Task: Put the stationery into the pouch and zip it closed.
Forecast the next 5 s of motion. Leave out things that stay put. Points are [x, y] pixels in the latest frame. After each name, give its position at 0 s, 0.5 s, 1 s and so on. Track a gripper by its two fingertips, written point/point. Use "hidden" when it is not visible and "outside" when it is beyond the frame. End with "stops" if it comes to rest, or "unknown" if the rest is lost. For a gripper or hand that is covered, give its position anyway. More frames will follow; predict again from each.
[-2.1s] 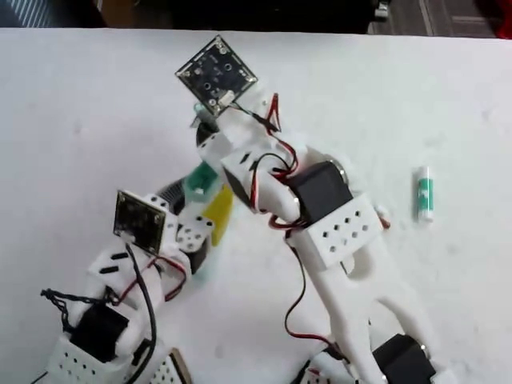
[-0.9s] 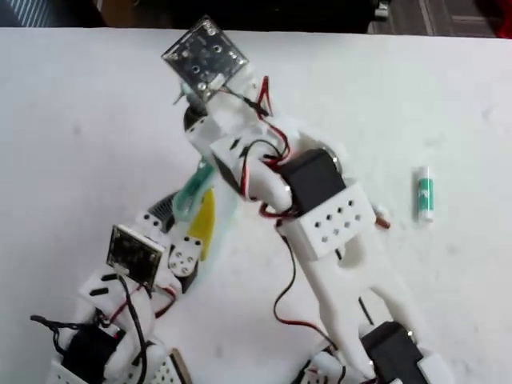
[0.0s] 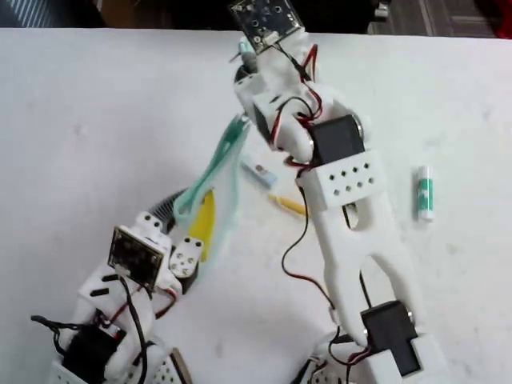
translucent teal zipper pouch: [210, 194] [212, 195] [210, 195] [196, 188] [194, 188] [182, 184] stops
light blue eraser: [259, 173] [259, 173] [259, 173] [259, 173] [259, 173] [254, 172] [254, 172] [253, 169] [252, 169] stops
left gripper: [192, 187]/[211, 189] [192, 187]/[211, 189] [192, 187]/[211, 190] [164, 174]/[182, 171] [163, 174]/[182, 171] [146, 172]/[163, 167] stops
right gripper: [242, 65]/[249, 62] [226, 79]/[264, 66] [307, 82]/[346, 74] [333, 144]/[365, 138] [262, 162]/[288, 149] [247, 173]/[269, 158] [248, 175]/[269, 161] [246, 172]/[266, 159] [244, 173]/[262, 161] [241, 174]/[254, 162] [242, 174]/[254, 163]

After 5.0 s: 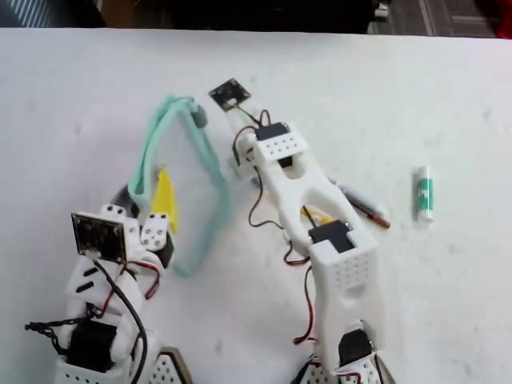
translucent teal zipper pouch: [182, 184] [182, 184] [186, 185] [196, 188] [196, 188] [197, 188] [206, 197] [207, 197] [205, 194] [203, 193] [200, 191]
light blue eraser: [249, 171] [249, 171] [249, 171] [249, 171] [254, 170] [286, 82] [216, 140] [190, 158] [183, 159] hidden hidden
left gripper: [146, 172]/[163, 166] [146, 172]/[163, 166] [153, 174]/[174, 170] [168, 179]/[202, 181] [170, 180]/[198, 180] [170, 181]/[199, 181] [192, 192]/[222, 203] [189, 190]/[223, 202] [178, 183]/[217, 193] [172, 180]/[211, 188] [169, 180]/[209, 185]
right gripper: [242, 174]/[254, 163] [242, 174]/[254, 163] [242, 174]/[254, 163] [242, 174]/[254, 163] [247, 174]/[259, 162] [274, 82]/[294, 73] [204, 144]/[222, 127] [178, 163]/[196, 146] [171, 162]/[190, 148] [181, 171]/[214, 142] [244, 146]/[290, 117]

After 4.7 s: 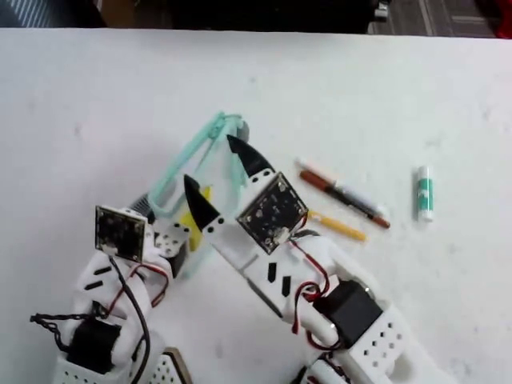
green and white glue stick: [425, 194] [425, 194] [425, 194] [425, 194] [422, 194] [421, 194] [419, 193] [421, 189] [430, 176] [417, 170] [401, 170]
right gripper: [186, 174]/[227, 134] [283, 126]/[332, 105] [389, 130]/[435, 128] [423, 156]/[462, 162] [412, 179]/[444, 185] [409, 185]/[435, 190] [408, 185]/[429, 189] [411, 180]/[430, 183] [421, 164]/[441, 167] [406, 152]/[428, 154] [386, 147]/[412, 146]

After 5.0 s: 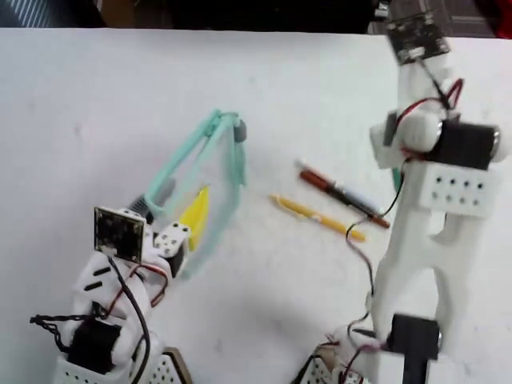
green and white glue stick: [401, 170] [337, 163] [299, 146] [258, 135] [206, 133] [194, 131] [197, 146] hidden hidden hidden [206, 242]
left gripper: [169, 180]/[208, 185] [169, 180]/[208, 185] [173, 182]/[211, 188] [178, 186]/[216, 193] [179, 188]/[219, 197] [179, 188]/[219, 197] [179, 188]/[219, 197] [179, 188]/[219, 197] [178, 187]/[219, 196] [174, 186]/[218, 194] [160, 179]/[198, 181]
right gripper: [386, 147]/[412, 146] [309, 142]/[337, 125] [268, 122]/[299, 102] [230, 112]/[262, 95] [182, 119]/[212, 103] [173, 120]/[201, 107] [177, 136]/[205, 123] [179, 159]/[214, 133] [218, 162]/[258, 131] [318, 128]/[358, 120] [323, 162]/[354, 155]

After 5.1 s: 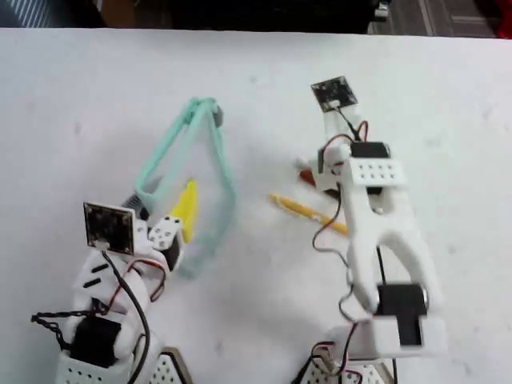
white and grey pen: [342, 188] [342, 188] [344, 188] [346, 189] [349, 188] stops
red and black pen: [345, 198] [345, 198] [344, 197] [344, 196] [345, 195] [344, 196] [343, 196] [343, 197] [340, 198] [336, 199] [334, 199]
right gripper: [322, 170]/[350, 162] [315, 176]/[338, 167] [315, 173]/[338, 164] [316, 171]/[337, 161] [320, 170]/[339, 161] [324, 170]/[340, 162] [328, 171]/[343, 164] [332, 172]/[345, 165] stops

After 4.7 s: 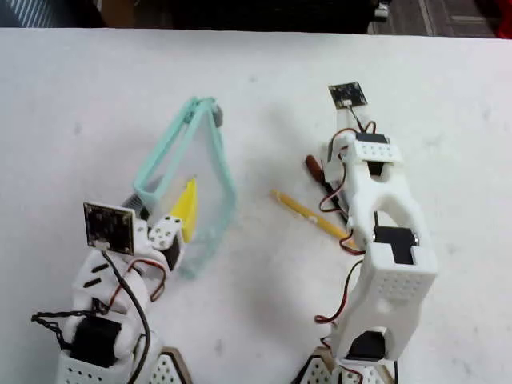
translucent teal zipper pouch: [190, 186] [190, 186] [190, 186] [190, 186] [191, 186] [193, 186] [193, 186] [194, 187] [203, 192] [208, 195] [208, 195]
white and grey pen: [353, 187] [353, 187] [353, 187] [352, 181] [349, 147] [346, 114] [334, 110] [318, 120] [260, 133] [211, 144] [198, 147]
left gripper: [157, 177]/[194, 178] [157, 177]/[194, 178] [157, 177]/[194, 178] [157, 177]/[194, 178] [160, 177]/[197, 179] [162, 178]/[199, 179] [163, 178]/[200, 180] [165, 179]/[201, 181] [180, 184]/[214, 190] [189, 187]/[222, 195] [189, 187]/[222, 195]
right gripper: [334, 172]/[343, 166] [334, 172]/[343, 166] [334, 172]/[343, 166] [334, 166]/[344, 159] [334, 134]/[346, 129] [334, 102]/[348, 98] [324, 105]/[347, 101] [308, 116]/[331, 111] [250, 134]/[276, 123] [200, 146]/[226, 131] [186, 149]/[208, 134]

